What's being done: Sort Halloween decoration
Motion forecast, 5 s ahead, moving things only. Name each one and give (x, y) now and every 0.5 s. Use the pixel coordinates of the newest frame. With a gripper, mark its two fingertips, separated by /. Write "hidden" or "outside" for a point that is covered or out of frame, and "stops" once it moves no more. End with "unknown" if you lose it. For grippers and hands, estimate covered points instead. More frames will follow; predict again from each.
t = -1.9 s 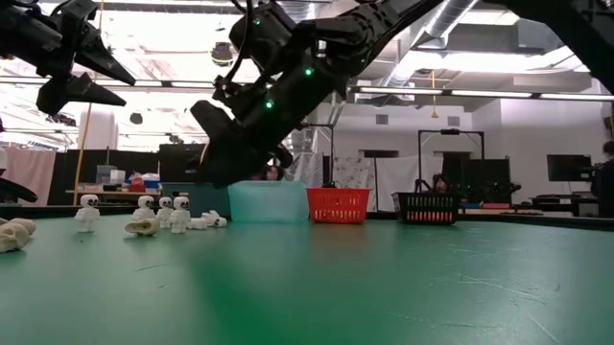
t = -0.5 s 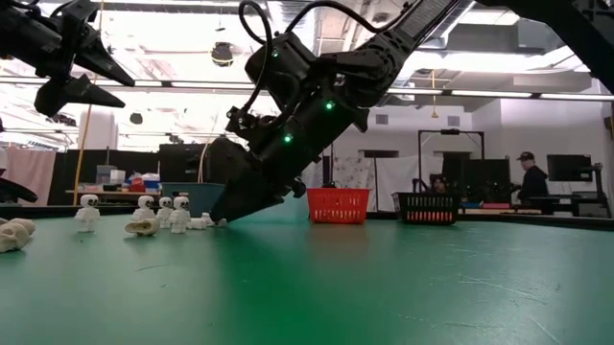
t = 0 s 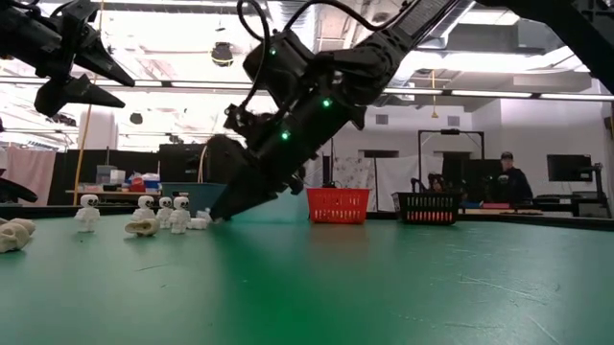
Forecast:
white skeleton figurine: (165, 213) (165, 213) (165, 213) (165, 213) (165, 213) (165, 213) (164, 216) hidden hidden (249, 207) (246, 209)
robot's left gripper: (123, 104)/(132, 86) (123, 104)/(132, 86) (119, 109)/(129, 92) (116, 113)/(128, 96) (116, 113)/(128, 96) (116, 113)/(127, 97) (116, 113)/(127, 97) (116, 113)/(128, 97) (117, 113)/(126, 96) (119, 109)/(127, 89) (122, 105)/(125, 90)
robot's right gripper: (216, 211)/(217, 212) (215, 161)/(216, 162) (270, 170)/(272, 170) (248, 165)/(259, 169) (158, 132)/(170, 139) (147, 202)/(163, 205) (157, 224)/(164, 225) (180, 154)/(182, 155) (268, 150)/(270, 150) (268, 167)/(276, 168) (211, 131)/(217, 139)

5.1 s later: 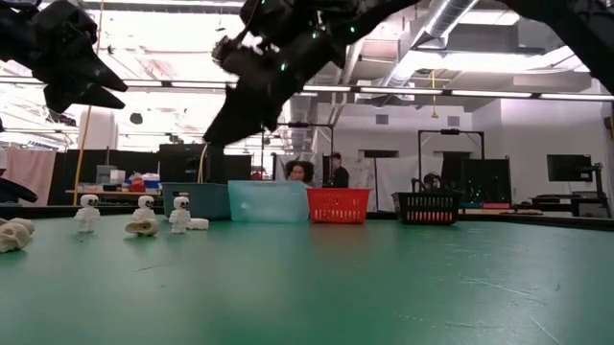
robot's left gripper: (122, 105)/(126, 90) (122, 107)/(127, 92) (122, 107)/(127, 93) (122, 108)/(127, 94) (122, 107)/(127, 94) (122, 107)/(127, 94) (122, 107)/(127, 94) (122, 107)/(127, 94) (122, 107)/(127, 94) (127, 99)/(133, 84) (130, 95)/(137, 76)
robot's right gripper: (206, 139)/(213, 144) (190, 174)/(203, 176) (191, 175)/(205, 175) (188, 204)/(203, 203) (192, 235)/(208, 232) (203, 241)/(211, 240) (206, 208)/(210, 208) (235, 143)/(238, 144) (265, 163)/(269, 165) (267, 166)/(275, 169) (214, 124)/(219, 134)

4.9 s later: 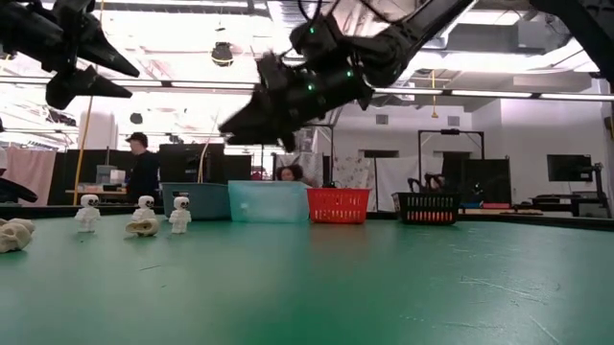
white skeleton figurine: (180, 216) (180, 216) (183, 218) (195, 228) (197, 228) (200, 228) (182, 202) (225, 163) hidden hidden hidden
robot's right gripper: (221, 129)/(227, 139) (179, 136)/(181, 145) (169, 186)/(174, 193) (182, 212)/(187, 215) (198, 236)/(209, 233) (203, 242)/(207, 242) (183, 193)/(183, 193) (210, 141)/(210, 141) (256, 157)/(256, 157) (244, 156)/(254, 159) (156, 90)/(163, 100)

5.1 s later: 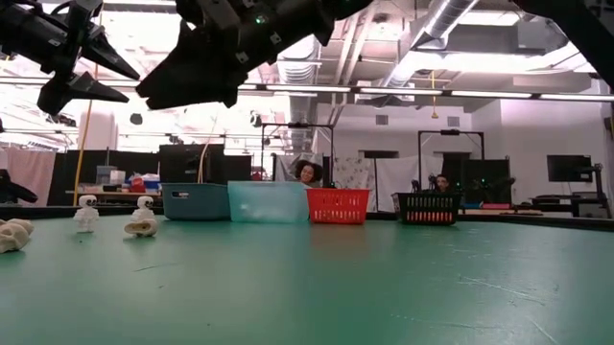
white skeleton figurine: (145, 214) (145, 214) (145, 214) (151, 220) (156, 225) (157, 225) (157, 225) (164, 211) (177, 180) (191, 150) (199, 185)
robot's right gripper: (144, 88)/(151, 98) (134, 114)/(144, 123) (120, 169)/(135, 173) (126, 211)/(143, 213) (159, 235)/(166, 235) (154, 164)/(154, 164) (156, 180)/(175, 188) (150, 228)/(179, 231) (175, 223)/(177, 223) (171, 142)/(172, 142) (243, 148)/(243, 148)

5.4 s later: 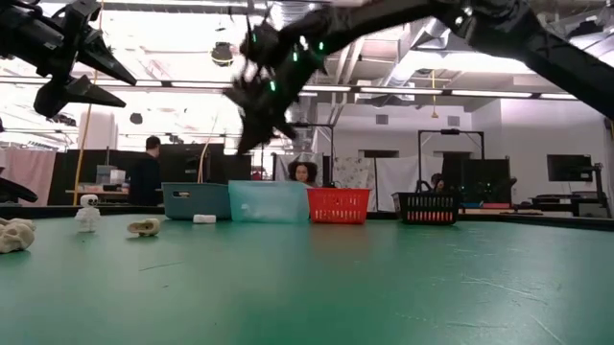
white skeleton figurine: (204, 218) (204, 218) (204, 218) (206, 218) (209, 218) (210, 203) (206, 166) (208, 206) (208, 218) stops
robot's left gripper: (124, 103)/(134, 84) (122, 107)/(132, 88) (120, 108)/(132, 91) (119, 110)/(130, 93) (119, 110)/(130, 93) (117, 114)/(127, 96) (122, 105)/(129, 84) (138, 66)/(138, 38) (139, 64)/(138, 37) (139, 64)/(138, 37) (140, 67)/(140, 42)
robot's right gripper: (235, 155)/(235, 155) (199, 142)/(199, 143) (187, 169)/(194, 172) (203, 199)/(210, 201) (195, 222)/(202, 219) (200, 226)/(201, 225) (183, 156)/(183, 156) (252, 146)/(252, 146) (211, 131)/(211, 131) (257, 111)/(257, 111) (290, 115)/(290, 115)

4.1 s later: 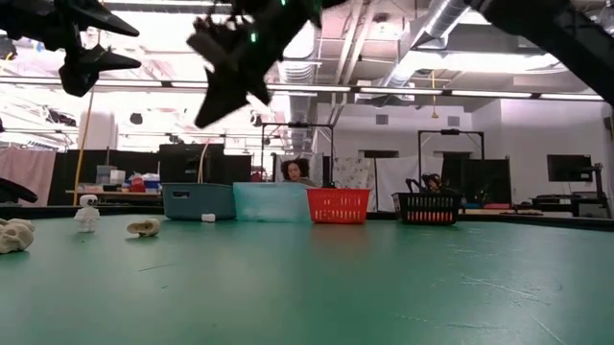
white skeleton figurine: (208, 218) (208, 218) (208, 218) (208, 218) (208, 218) (209, 218) (211, 218) (196, 204) (194, 151) hidden hidden
robot's left gripper: (139, 64)/(138, 37) (139, 64)/(138, 37) (140, 69)/(141, 45) (140, 71)/(142, 47) (138, 76)/(141, 53) (137, 78)/(140, 55) (135, 83)/(139, 61) (135, 83)/(139, 62) (135, 83)/(139, 61) (133, 88)/(138, 66) (131, 91)/(136, 69)
robot's right gripper: (203, 122)/(203, 122) (277, 91)/(277, 91) (280, 128)/(280, 128) (218, 148)/(229, 152) (187, 178)/(217, 186) (198, 204)/(226, 208) (213, 218)/(225, 219) (193, 211)/(193, 211) (229, 134)/(229, 134) (281, 149)/(282, 149) (278, 160)/(288, 161)

